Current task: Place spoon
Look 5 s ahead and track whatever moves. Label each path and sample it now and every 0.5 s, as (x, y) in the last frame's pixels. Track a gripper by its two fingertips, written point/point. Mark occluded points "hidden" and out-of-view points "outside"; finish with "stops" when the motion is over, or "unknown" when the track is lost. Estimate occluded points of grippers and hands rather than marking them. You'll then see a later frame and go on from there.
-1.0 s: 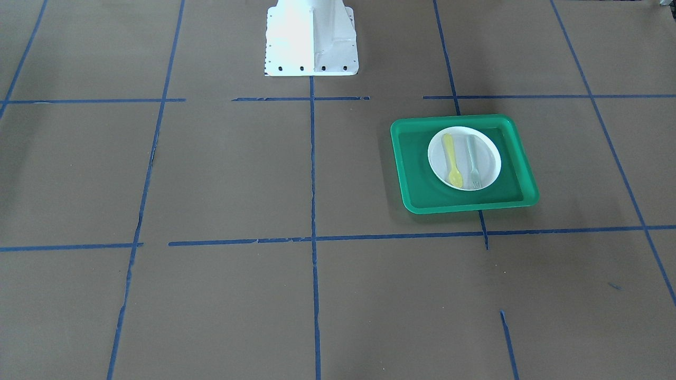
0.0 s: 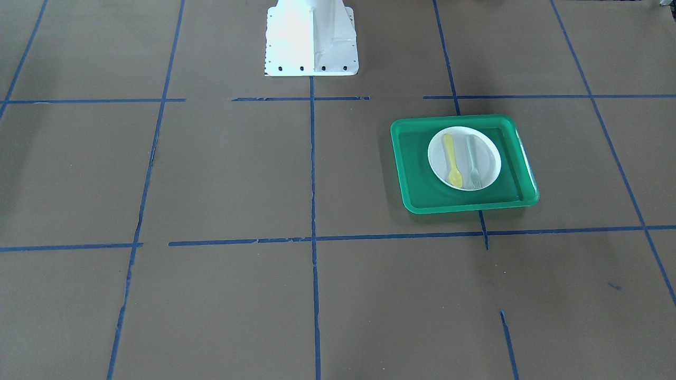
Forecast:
yellow plastic spoon: (453, 163) (453, 163) (453, 163) (453, 163) (453, 163) (453, 163) (453, 163) (442, 163) (431, 163) (421, 165) (418, 168)
robot's left gripper: outside outside/(640, 127) (547, 150)/(511, 147) (481, 163)/(452, 163) (466, 164)/(445, 164) (463, 164)/(444, 164) (455, 164)/(449, 164) (455, 162)/(450, 162) (436, 159)/(430, 159) (423, 164)/(418, 164) (435, 161)/(410, 162)

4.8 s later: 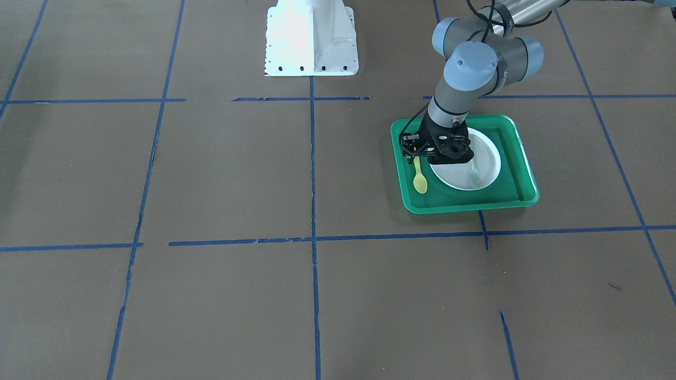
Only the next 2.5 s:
robot's left gripper: (428, 163)/(413, 164) (478, 163)/(441, 163) (666, 161)/(618, 157) outside stops

